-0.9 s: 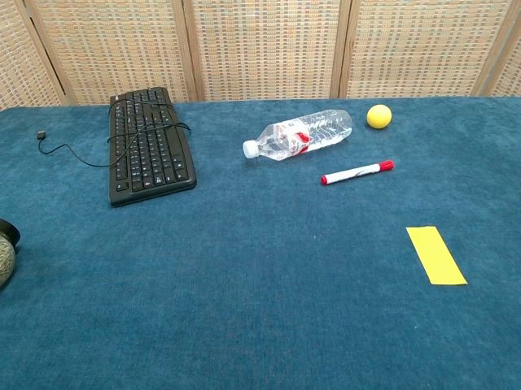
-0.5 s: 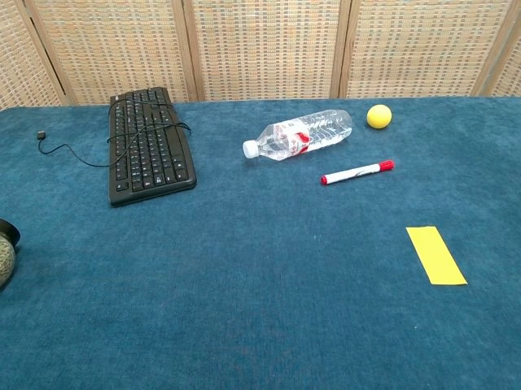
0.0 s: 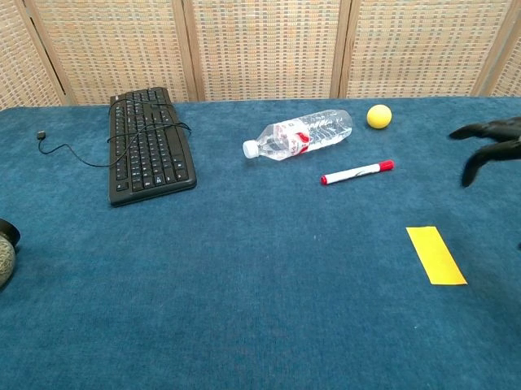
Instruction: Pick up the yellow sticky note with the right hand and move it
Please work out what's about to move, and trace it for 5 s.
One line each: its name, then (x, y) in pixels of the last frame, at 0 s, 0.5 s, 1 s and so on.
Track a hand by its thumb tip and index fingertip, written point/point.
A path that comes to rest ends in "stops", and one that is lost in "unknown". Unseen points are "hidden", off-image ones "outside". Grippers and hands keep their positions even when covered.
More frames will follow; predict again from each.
yellow sticky note: (436, 256) (436, 256) (436, 256) (436, 256) (434, 254) (431, 249) (435, 255) (434, 255) (433, 255) (433, 254) (429, 237)
five-fingered robot hand: (519, 246)/(465, 185) (486, 274)/(441, 225) (469, 286)/(432, 244) (461, 289)/(427, 248) (452, 279)/(419, 238) (441, 255)/(408, 211) (455, 278)/(421, 242) (453, 276)/(432, 253) (451, 273)/(443, 264) (448, 270)/(446, 266) (433, 226)/(431, 221)

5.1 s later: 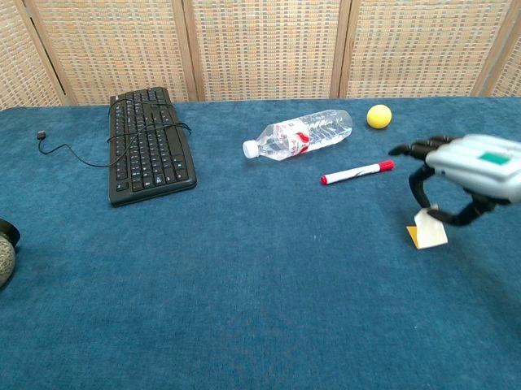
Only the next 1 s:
yellow sticky note: (428, 231) (411, 143) (300, 180)
five-fingered robot hand: (428, 211)/(427, 206) (416, 122)/(415, 118) (310, 144)/(309, 138)

